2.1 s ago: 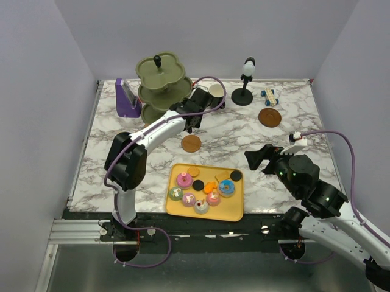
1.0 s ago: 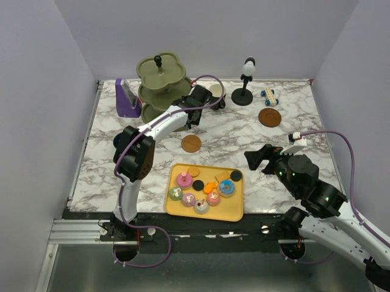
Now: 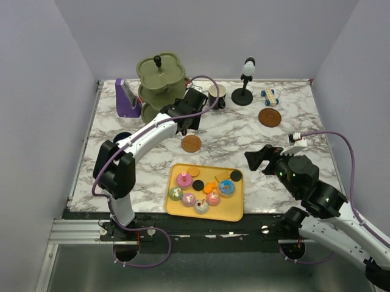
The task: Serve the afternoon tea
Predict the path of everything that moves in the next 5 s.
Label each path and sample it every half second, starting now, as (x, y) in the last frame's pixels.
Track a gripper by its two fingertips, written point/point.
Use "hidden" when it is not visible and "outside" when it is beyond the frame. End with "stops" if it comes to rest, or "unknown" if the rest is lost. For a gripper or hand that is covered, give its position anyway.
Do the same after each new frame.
robot's left gripper: (179, 120)/(192, 123) (185, 136)/(199, 140) (169, 165)/(183, 171) (162, 188)/(175, 195) (162, 190)/(175, 197) (165, 192)/(178, 199) (166, 196)/(177, 202) (165, 196)/(174, 201) (156, 179)/(165, 181) (150, 162)/(160, 162) (150, 149)/(158, 149)

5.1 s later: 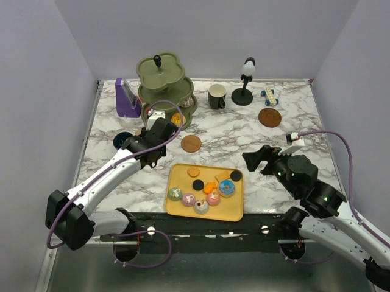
metal tongs: hidden hidden hidden hidden hidden hidden hidden (172, 150) (209, 156) (230, 138) (222, 151)
robot's left gripper: (150, 147)/(158, 148) (149, 138)/(157, 138) (149, 128)/(157, 128) (151, 126)/(159, 126) (152, 125)/(159, 125) (148, 125)/(160, 125) (137, 140)/(150, 138) (158, 164)/(171, 165) (194, 161)/(206, 167) (216, 143)/(227, 149) (204, 146)/(215, 151)

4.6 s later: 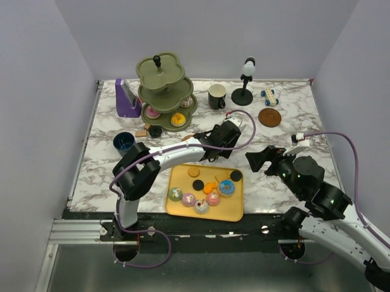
salmon-pink cupcake: (213, 198) (213, 198) (213, 198) (213, 198) (213, 198) (213, 198) (213, 198) (213, 196) (209, 182) (206, 169) (194, 148)
metal tongs: (235, 134) (219, 155) (203, 176) (198, 191) (202, 202) (201, 203) hidden hidden hidden (193, 172) (184, 158)
robot's left gripper: (216, 144)/(227, 149) (200, 146)/(211, 151) (178, 185)/(188, 195) (173, 199)/(181, 209) (182, 203)/(189, 213) (184, 204)/(191, 214) (184, 206)/(191, 216) (185, 207)/(191, 217) (185, 207)/(191, 215) (178, 188)/(184, 195) (160, 167)/(168, 173)

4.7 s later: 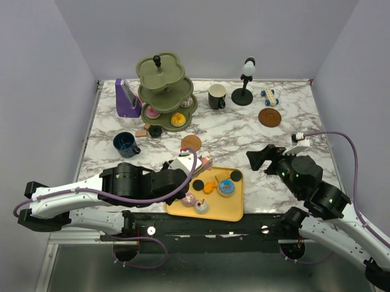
salmon-pink cupcake: (205, 163) (187, 138) (170, 113) (162, 102) (160, 100) (160, 99) (162, 98) stops
metal tongs: (193, 172) (179, 149) (165, 125) (159, 114) (159, 112) (159, 111) (161, 110) (162, 109) (161, 106) (166, 128) (189, 153)
robot's left gripper: (173, 183)/(179, 189) (147, 155)/(156, 159) (150, 142)/(158, 144) (152, 139)/(160, 140) (152, 132)/(160, 133) (154, 127)/(161, 127) (157, 126)/(164, 127) (157, 130)/(165, 131) (150, 126)/(162, 126) (155, 147)/(167, 149) (169, 166)/(180, 169)

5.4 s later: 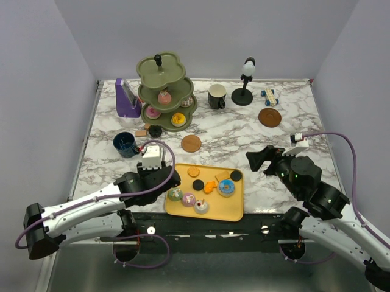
white cupcake: (201, 207) (201, 207) (201, 207) (201, 207) (201, 207) hidden hidden hidden hidden hidden (191, 145)
metal tongs: (158, 159) (166, 157) (173, 154) (194, 185) (199, 200) (199, 205) (199, 208) hidden hidden hidden (179, 144)
robot's left gripper: (151, 178)/(162, 177) (152, 181)/(164, 180) (158, 170)/(170, 171) (176, 195)/(185, 204) (176, 204)/(184, 215) (175, 207)/(183, 218) (175, 210)/(183, 221) (175, 211)/(183, 222) (177, 211)/(182, 220) (177, 197)/(183, 204) (159, 158)/(167, 163)

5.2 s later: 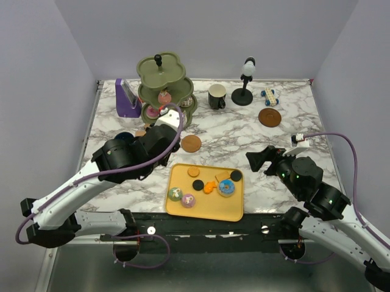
metal tongs: (177, 127) hidden hidden hidden hidden hidden hidden hidden (197, 164) (193, 184) (192, 199)
robot's left gripper: (158, 145)/(167, 149) (177, 116)/(184, 119) (178, 104)/(185, 108) (176, 99)/(183, 102) (172, 99)/(178, 102) (170, 98)/(180, 103) (170, 98)/(183, 104) (172, 116)/(185, 123) (171, 154)/(184, 163) (169, 193)/(180, 204) (168, 202)/(179, 213)

